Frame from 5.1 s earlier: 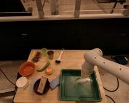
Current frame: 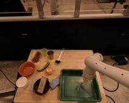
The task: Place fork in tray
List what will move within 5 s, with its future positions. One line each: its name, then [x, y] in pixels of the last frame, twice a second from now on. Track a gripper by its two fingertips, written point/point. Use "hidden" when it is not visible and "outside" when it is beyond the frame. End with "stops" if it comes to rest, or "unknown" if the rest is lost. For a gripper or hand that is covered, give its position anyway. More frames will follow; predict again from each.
metal fork: [82, 84] [83, 84] [83, 85] [83, 85] [84, 85] [84, 85] [85, 86] [86, 87] stops
robot's right gripper: [86, 84]/[84, 82] [86, 84]/[85, 82] [86, 84]/[85, 82] [87, 84]/[85, 83] [87, 84]/[85, 83] [88, 85]/[85, 82] [92, 89]/[81, 80] [93, 90]/[80, 79] stops

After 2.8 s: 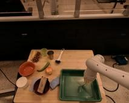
robot's right gripper: [90, 87]/[83, 81] [93, 90]/[81, 79] stops

